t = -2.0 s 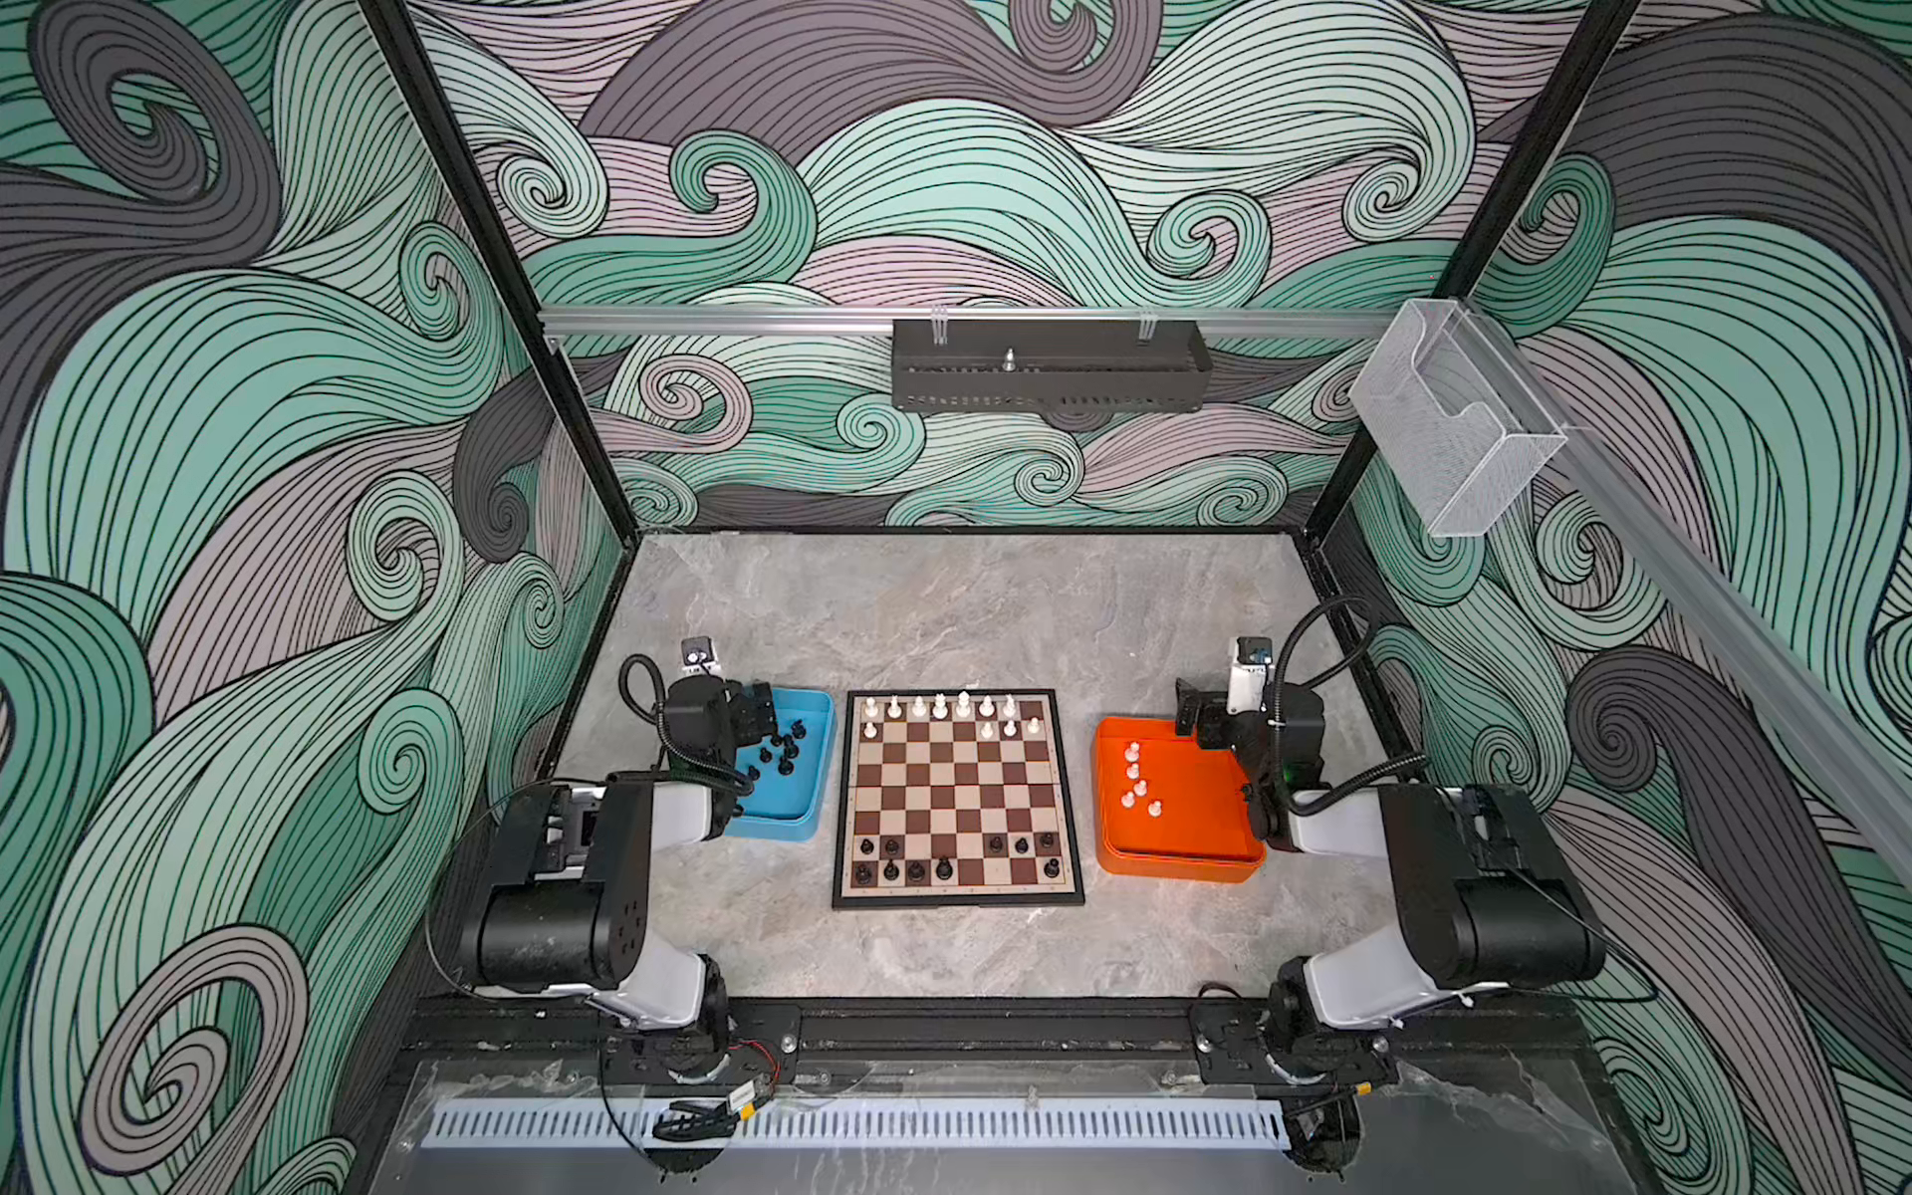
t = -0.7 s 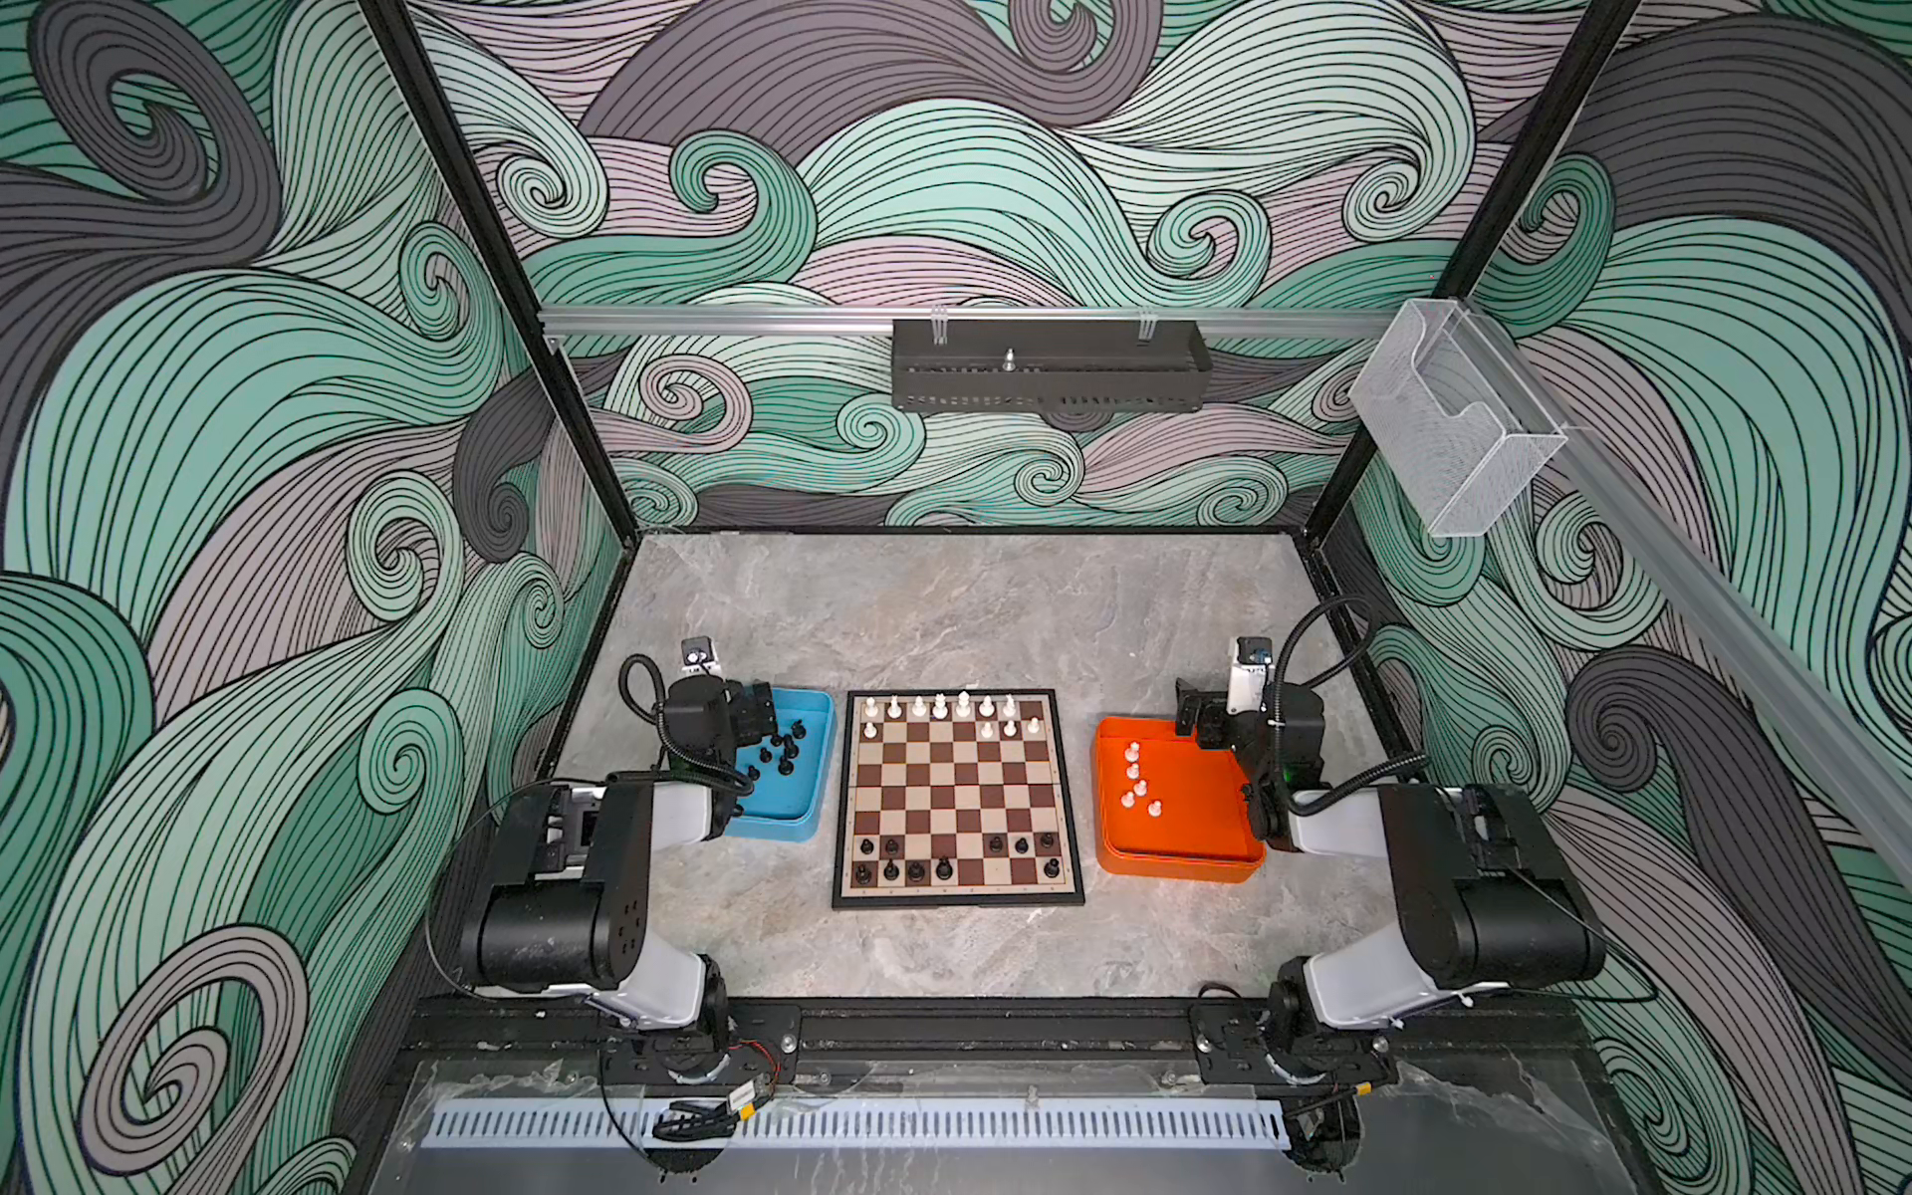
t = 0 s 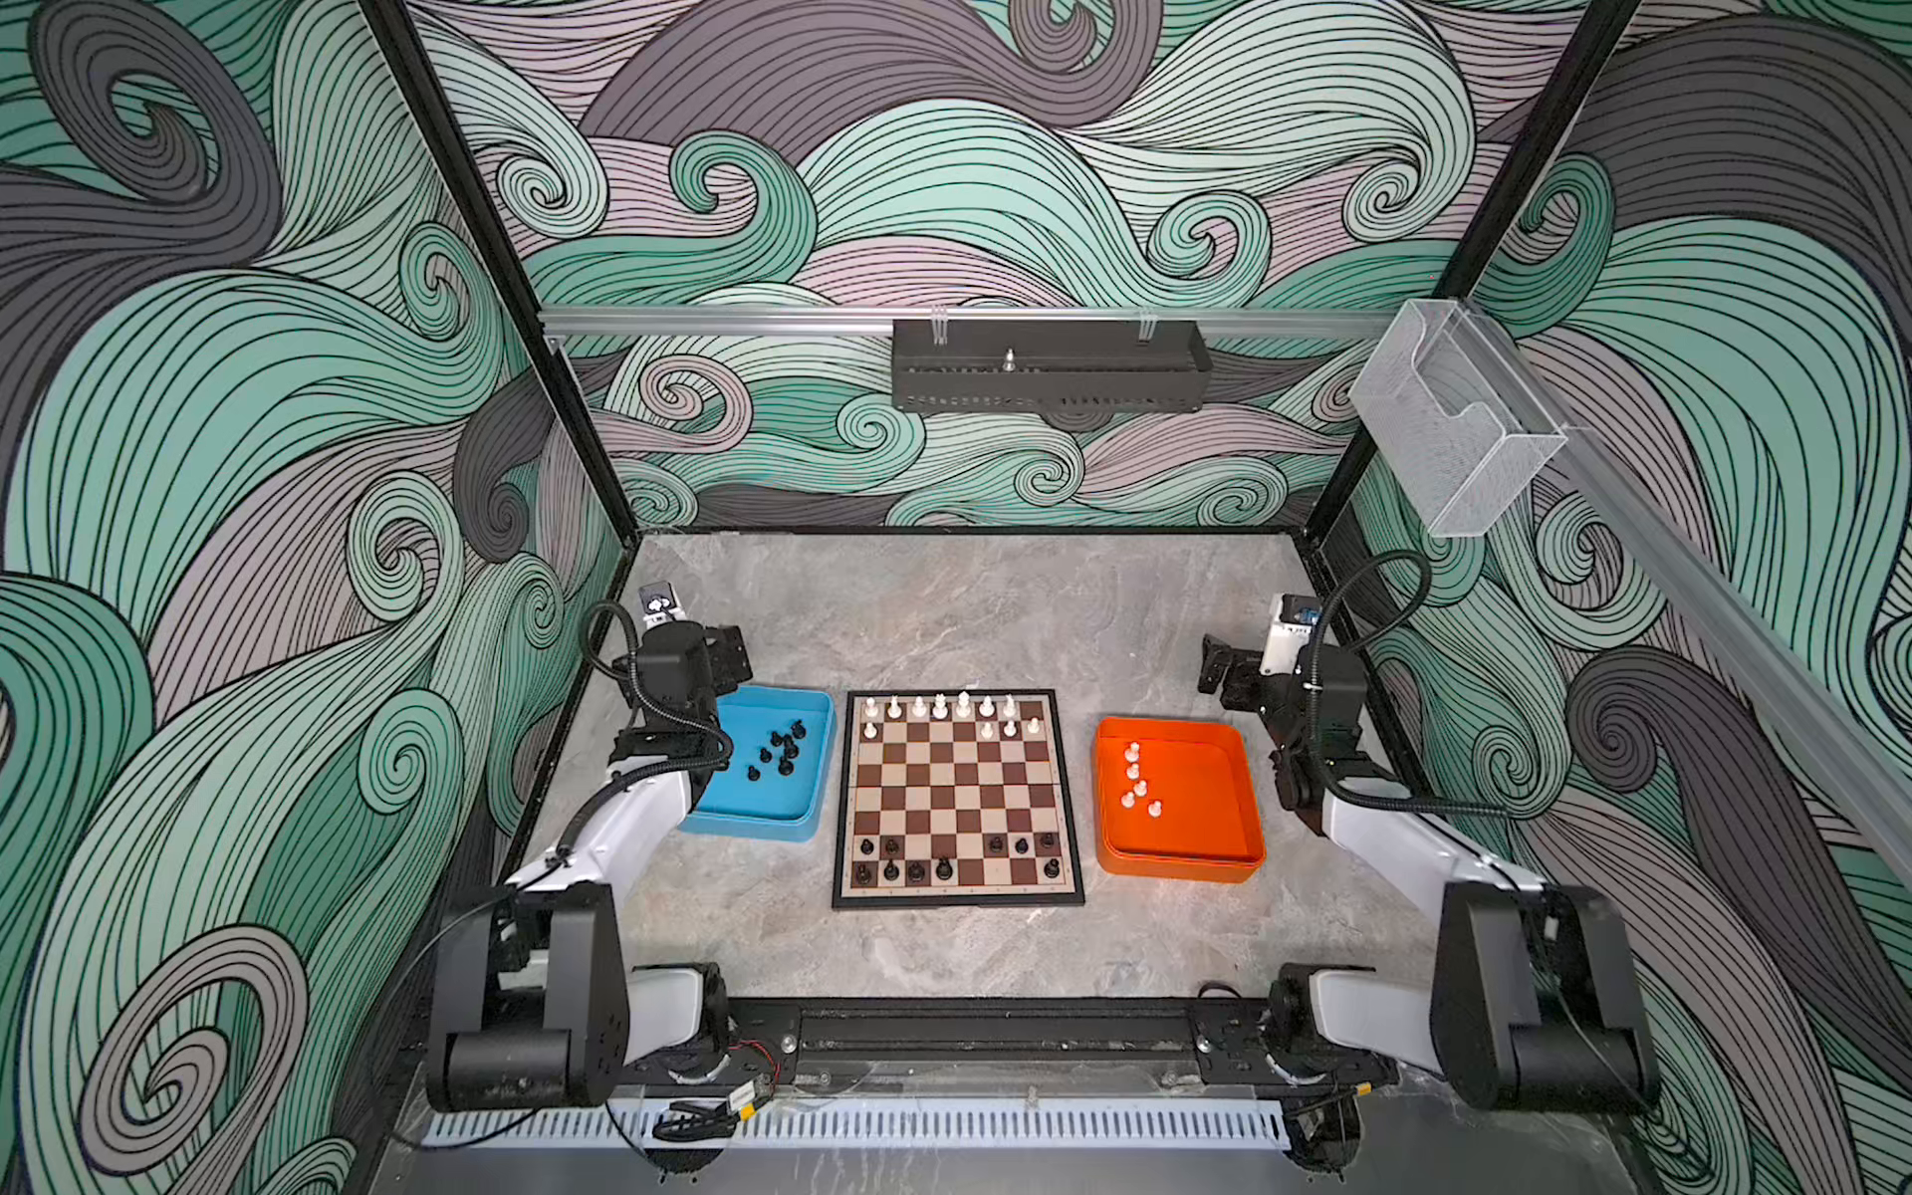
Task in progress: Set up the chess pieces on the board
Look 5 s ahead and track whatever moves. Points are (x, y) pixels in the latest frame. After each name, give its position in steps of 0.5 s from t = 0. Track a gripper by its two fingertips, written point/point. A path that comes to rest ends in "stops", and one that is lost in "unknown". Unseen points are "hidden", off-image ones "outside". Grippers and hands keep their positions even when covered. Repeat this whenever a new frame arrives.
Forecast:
robot's left gripper: (645, 653)/(721, 632) (617, 633)/(695, 603) (755, 591)/(822, 591) (789, 605)/(853, 610) (791, 614)/(855, 616) stops
robot's right gripper: (1205, 641)/(1279, 648) (1226, 598)/(1300, 620) (1154, 702)/(1224, 714) (1143, 747)/(1185, 750) (1132, 741)/(1170, 743) (1127, 742)/(1159, 744) (1121, 733)/(1146, 736) stops

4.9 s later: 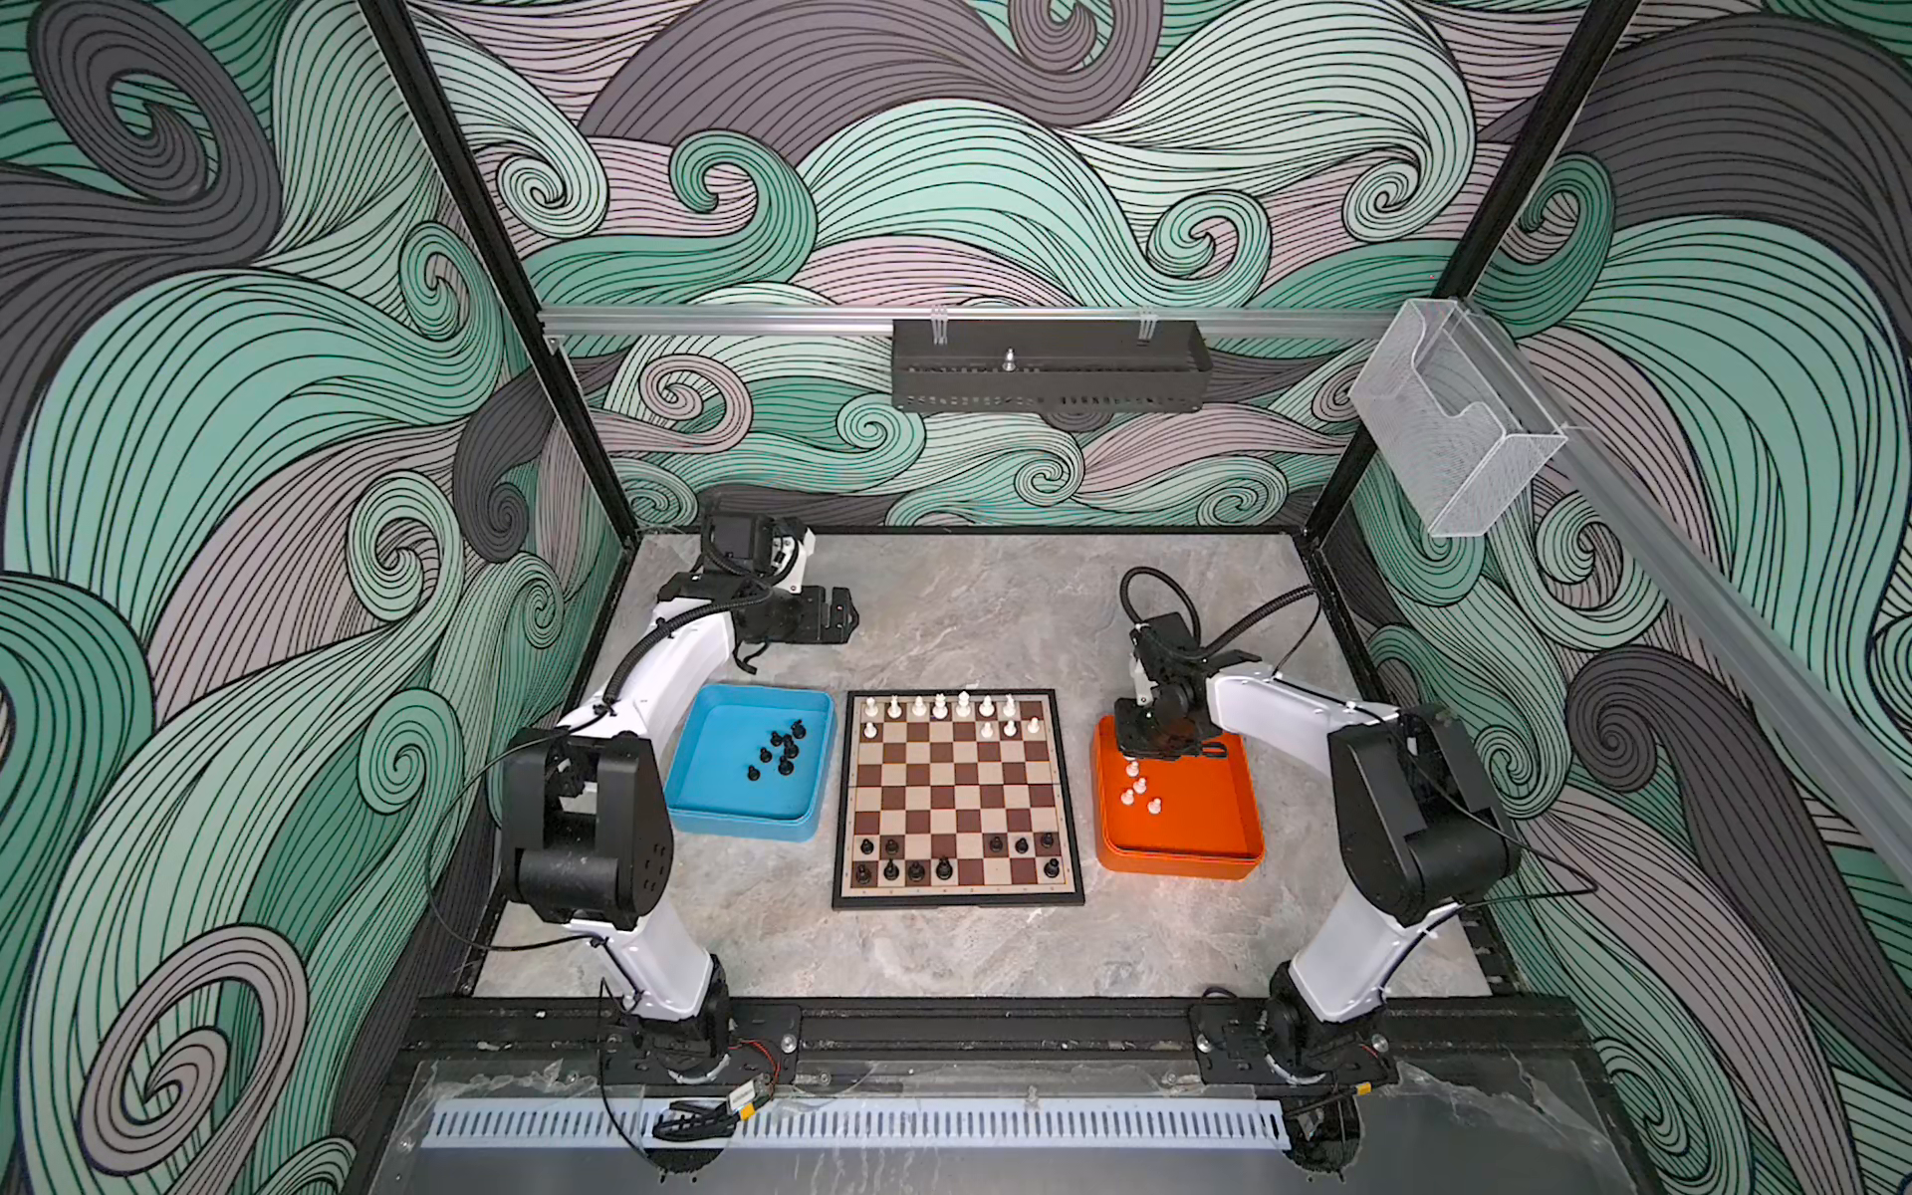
white chess rook: (1132, 753) (1132, 753) (1132, 753) (1132, 753) (1132, 753) hidden hidden hidden hidden (1034, 699) (1034, 705)
robot's right gripper: (1123, 747)/(1138, 747) (1125, 741)/(1137, 742) (1123, 741)/(1138, 743) (1123, 742)/(1138, 743) (1121, 745)/(1136, 746) (1123, 748)/(1133, 749) (1126, 726)/(1135, 727) (1081, 670)/(1089, 670) (1041, 690)/(1049, 689) stops

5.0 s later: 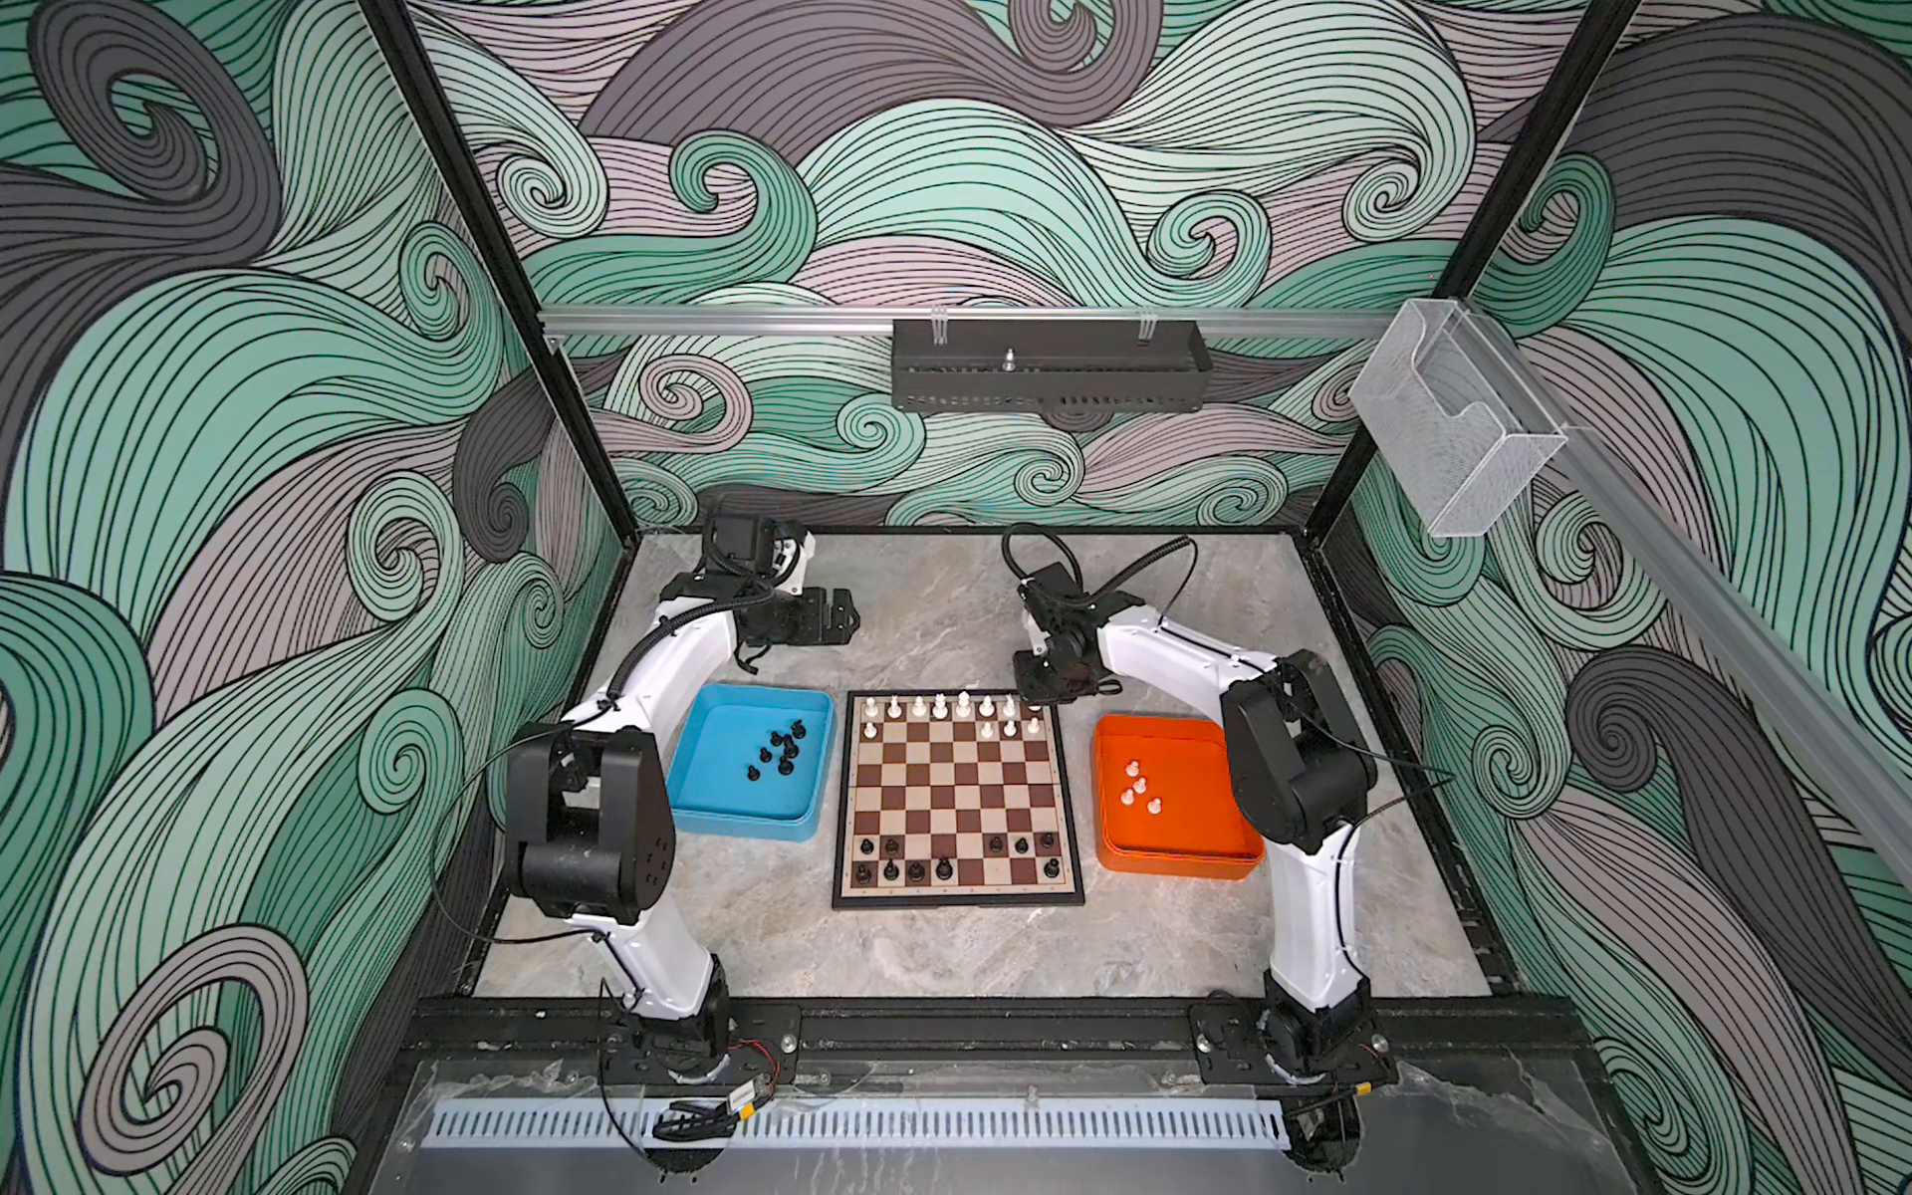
robot's left gripper: (795, 624)/(858, 621) (796, 626)/(858, 623) (796, 627)/(858, 624) (796, 627)/(858, 624) (796, 627)/(858, 624) (796, 627)/(858, 623) (778, 629)/(843, 622) (703, 681)/(776, 655) (710, 755)/(767, 730) (720, 769)/(761, 748) (733, 771)/(762, 755)
robot's right gripper: (1030, 696)/(1037, 695) (1026, 699)/(1034, 699) (1023, 699)/(1035, 698) (1023, 699)/(1037, 698) (1024, 701)/(1038, 700) (1022, 704)/(1039, 702) (1026, 677)/(1055, 672) (1063, 664)/(1132, 657) (1099, 683)/(1169, 682) stops

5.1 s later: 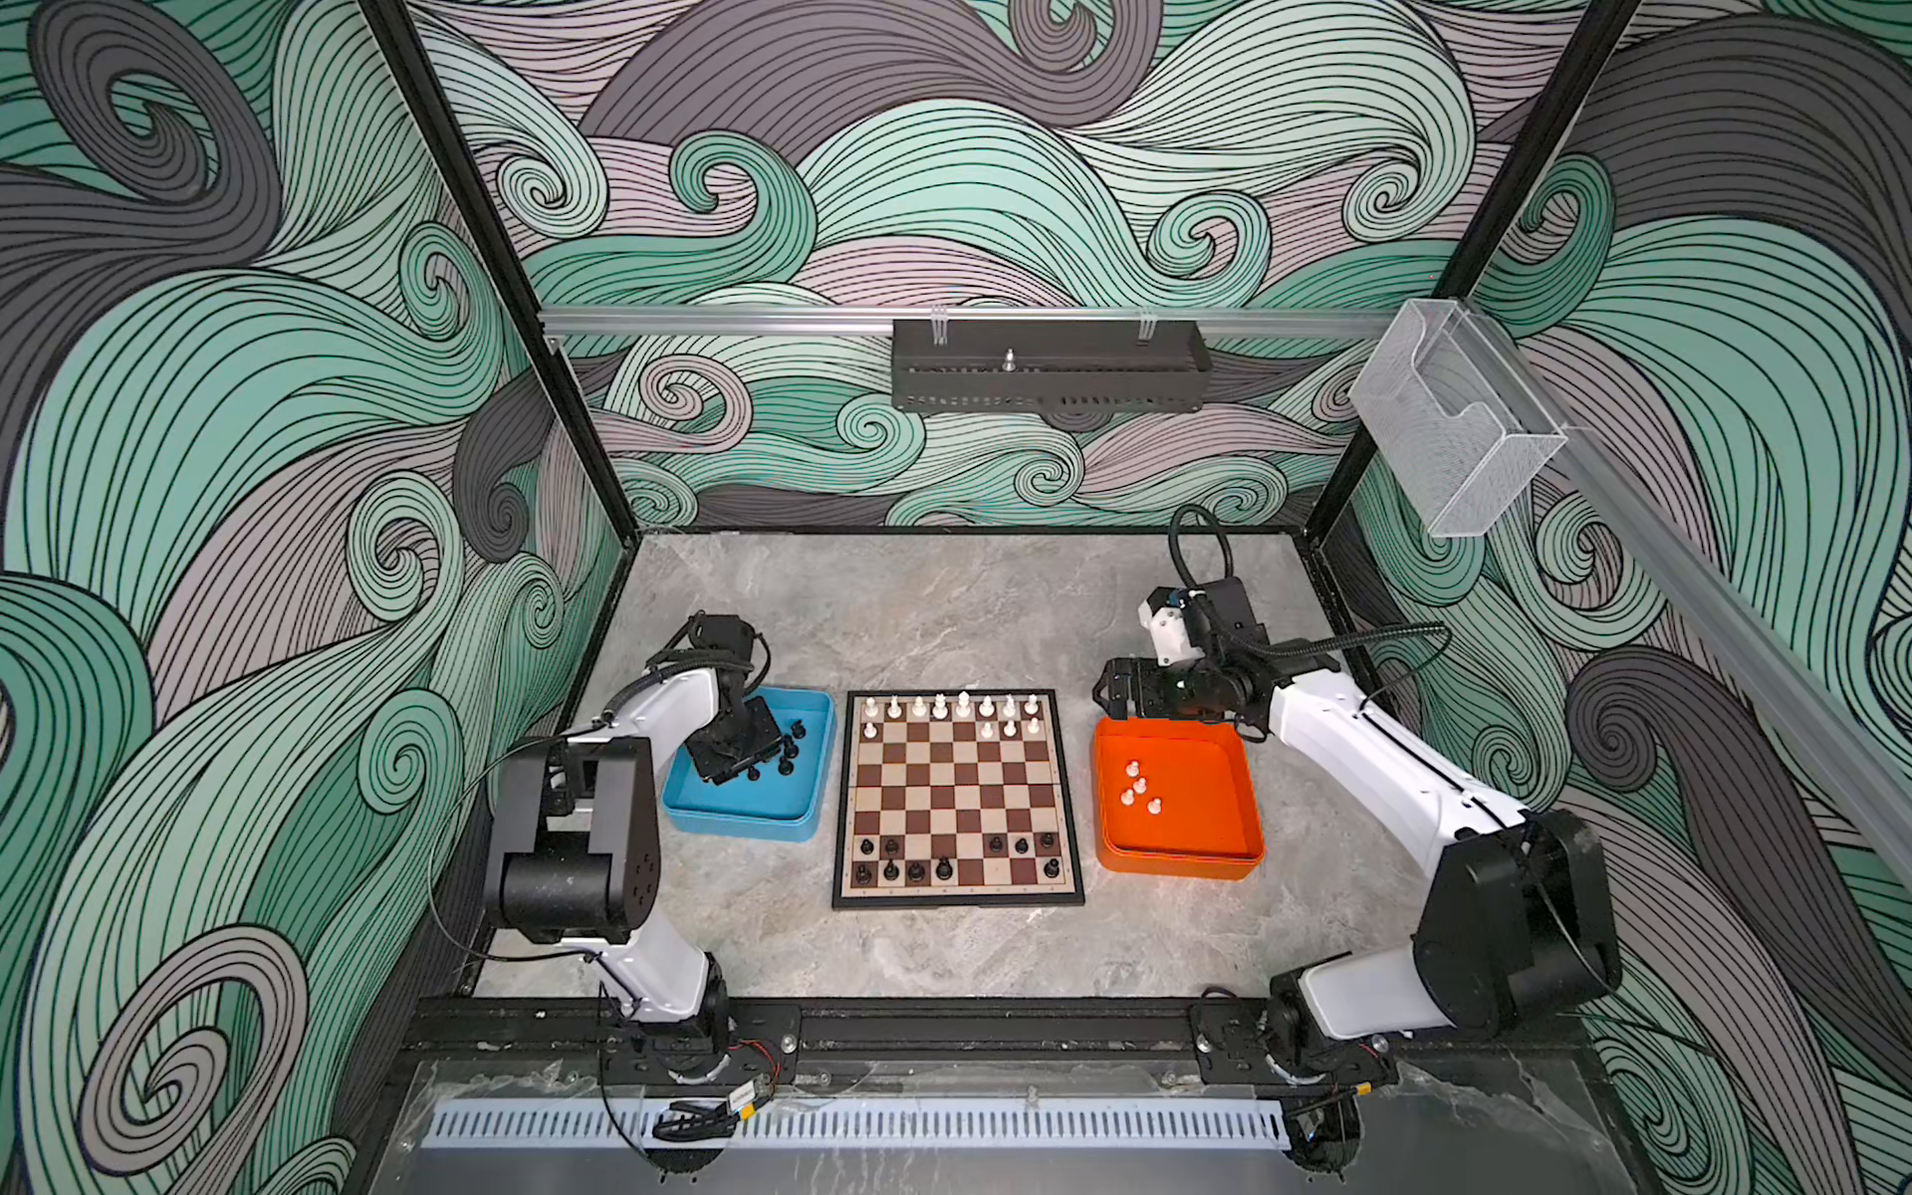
robot's left gripper: (736, 773)/(764, 757) (744, 773)/(763, 762) (747, 779)/(762, 771) (750, 779)/(757, 775) (750, 781)/(756, 777) (743, 773)/(750, 770) (774, 754)/(782, 752) (860, 776)/(868, 776) (902, 811)/(909, 811) (910, 827)/(918, 827) (915, 839)/(923, 839)

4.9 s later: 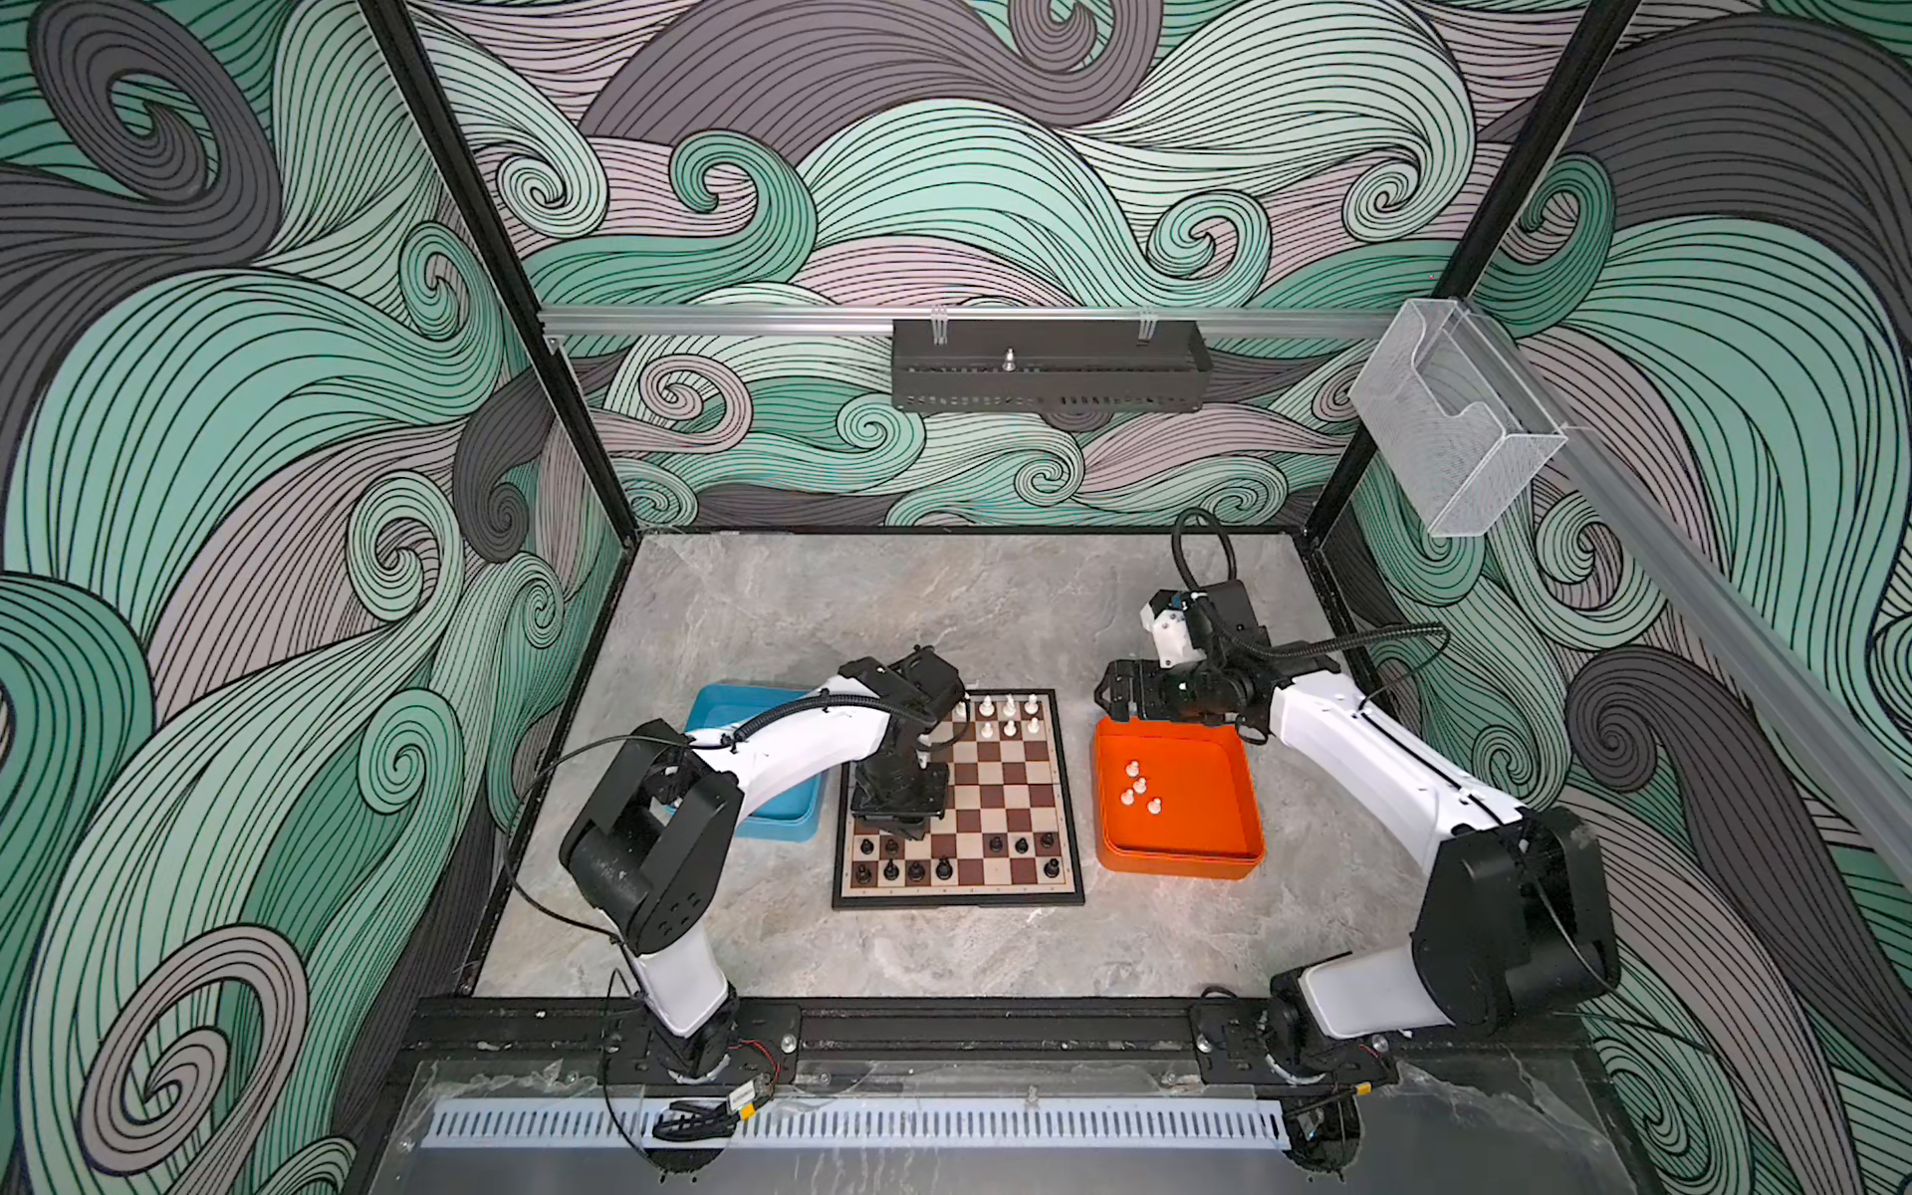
robot's left gripper: (914, 837)/(922, 838) (915, 842)/(923, 842) (913, 849)/(921, 849) (912, 848)/(923, 848) (911, 849)/(927, 849) (913, 837)/(934, 838) (896, 808)/(931, 810) (842, 742)/(919, 746) (726, 622)/(800, 603) (709, 639)/(778, 614) (704, 642)/(772, 617)
robot's right gripper: (1097, 696)/(1162, 699) (1098, 696)/(1163, 698) (1097, 696)/(1163, 699) (1097, 697)/(1162, 700) (1096, 696)/(1162, 699) (1096, 696)/(1162, 699) (1096, 696)/(1162, 699) (1118, 699)/(1189, 708) (1131, 759)/(1205, 768) (1147, 788)/(1200, 794) (1151, 788)/(1182, 791)

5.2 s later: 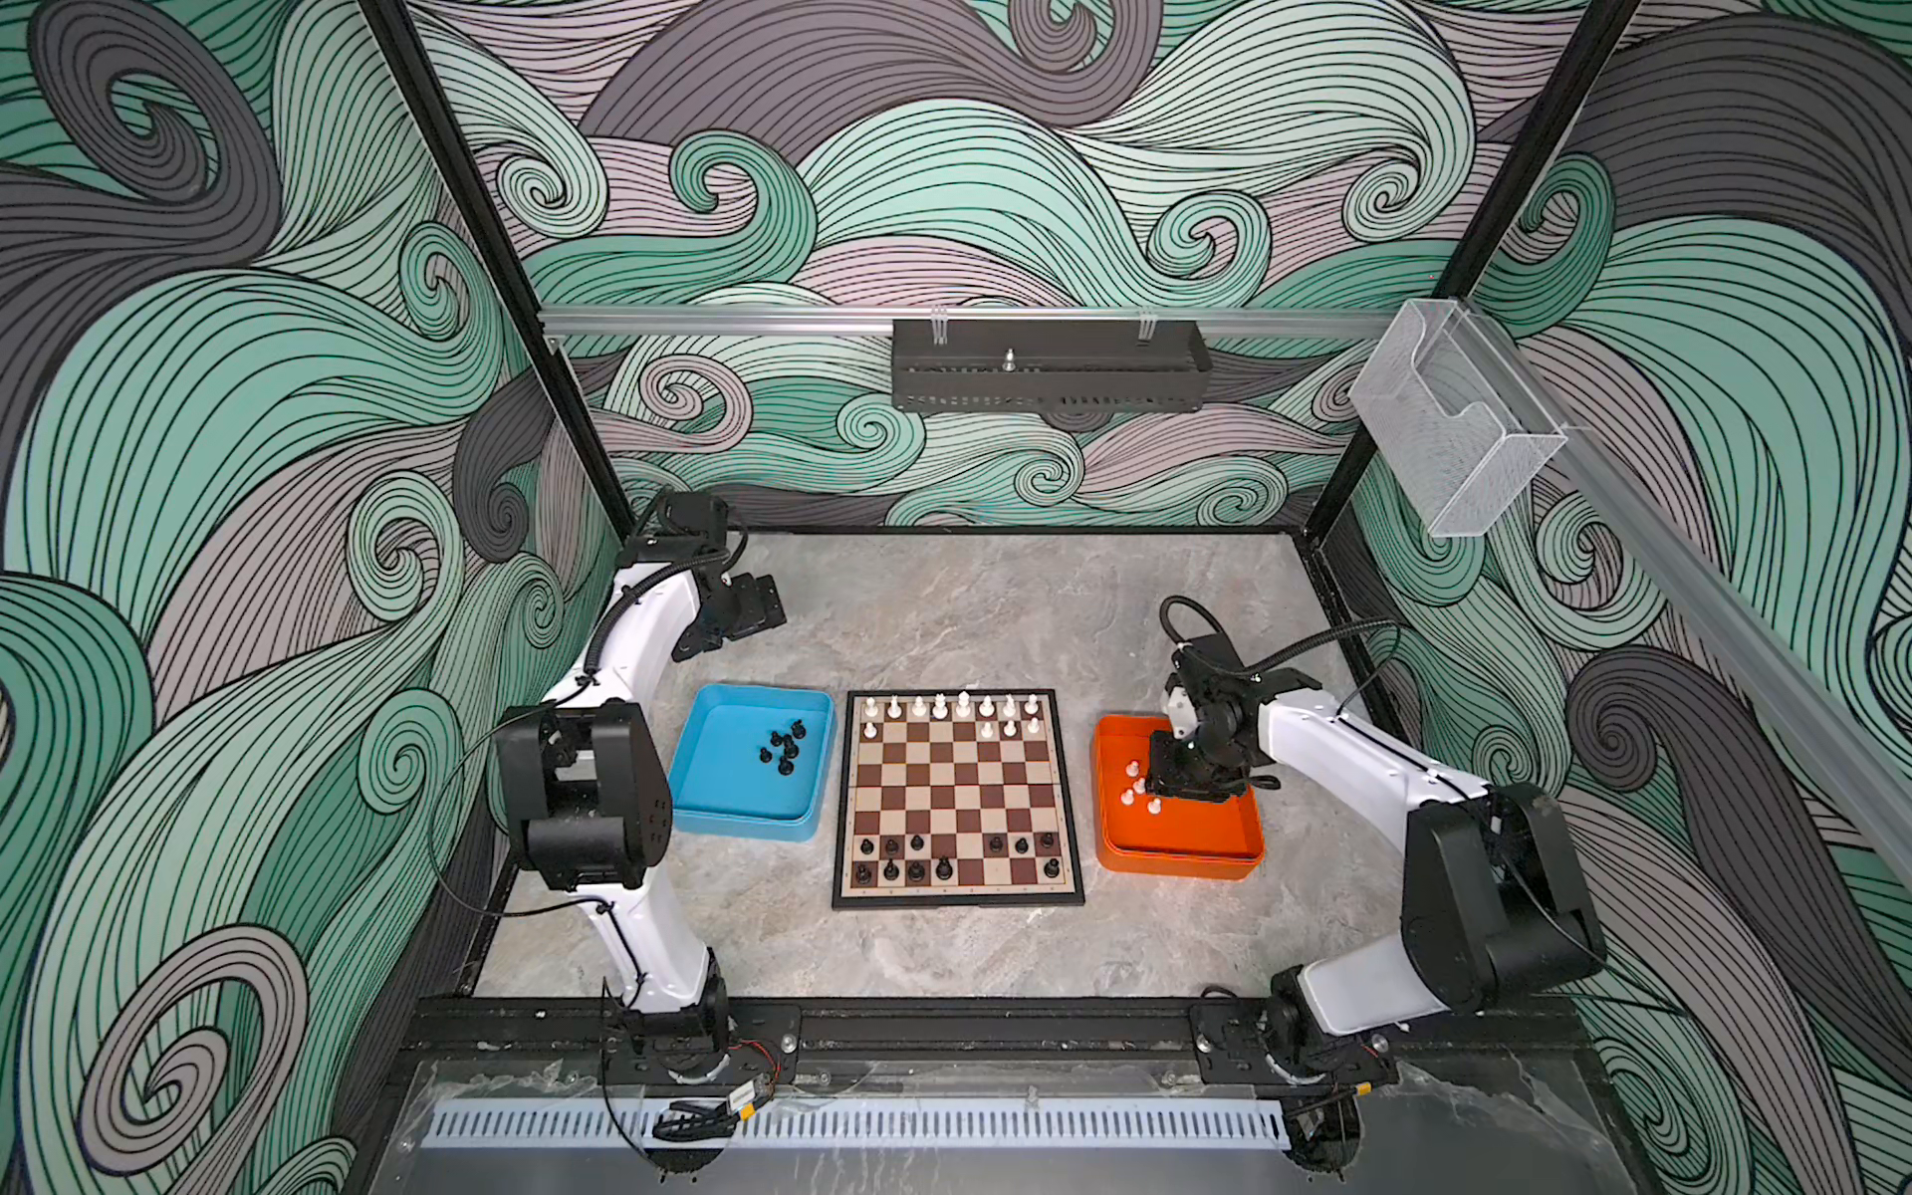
white chess pawn: (1153, 807) (1153, 807) (1153, 807) (1153, 807) (1153, 776) hidden hidden (971, 723) stops
robot's right gripper: (1147, 789)/(1176, 793) (1145, 798)/(1169, 801) (1146, 802)/(1163, 804) (1150, 801)/(1157, 802) (1153, 779)/(1160, 779) (1067, 710)/(1073, 709) (986, 704)/(992, 703) (971, 717)/(978, 716) stops

